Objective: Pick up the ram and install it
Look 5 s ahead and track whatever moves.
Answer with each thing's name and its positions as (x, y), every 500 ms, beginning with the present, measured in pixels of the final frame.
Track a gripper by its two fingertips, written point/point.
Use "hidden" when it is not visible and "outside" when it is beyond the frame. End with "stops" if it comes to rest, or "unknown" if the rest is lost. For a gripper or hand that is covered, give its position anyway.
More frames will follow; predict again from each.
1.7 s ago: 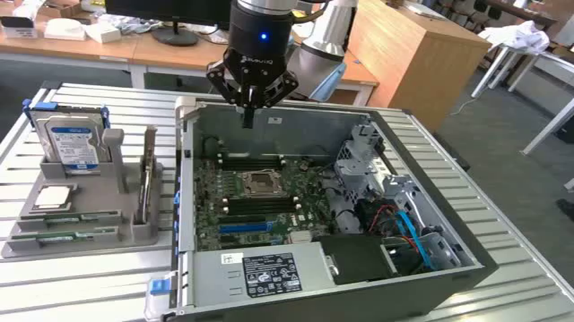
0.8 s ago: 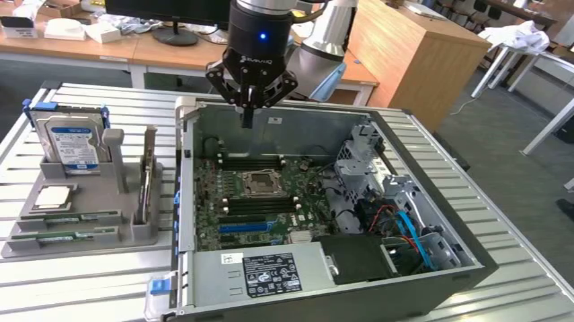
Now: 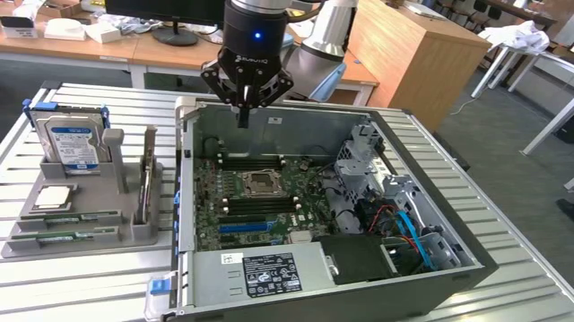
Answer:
gripper: (240, 128)/(246, 128) (236, 127)/(241, 128) (232, 127)/(237, 128) (227, 127)/(231, 127) (221, 127)/(226, 127) (216, 127)/(221, 127) (210, 126)/(216, 126) (205, 126)/(210, 126) (197, 126)/(203, 126) (190, 125)/(195, 125) (182, 125)/(187, 125)

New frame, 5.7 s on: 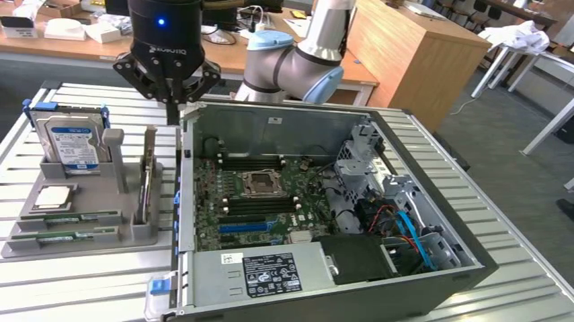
gripper: (171, 124)/(177, 124) (163, 124)/(168, 124) (154, 124)/(160, 124) (146, 124)/(152, 124) (139, 123)/(145, 123) (131, 123)/(137, 123) (123, 123)/(129, 123) (114, 122)/(120, 122) (106, 122)/(112, 122) (97, 122)/(103, 122) (88, 122)/(95, 122)

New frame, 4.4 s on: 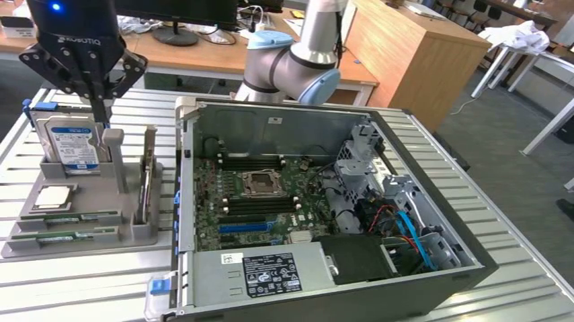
gripper: (99, 122)/(105, 122) (90, 122)/(96, 122) (82, 122)/(88, 122) (75, 121)/(81, 121) (67, 121)/(73, 121) (62, 121)/(68, 121) (59, 121)/(65, 121) (59, 121)/(65, 121) (59, 122)/(65, 122) stops

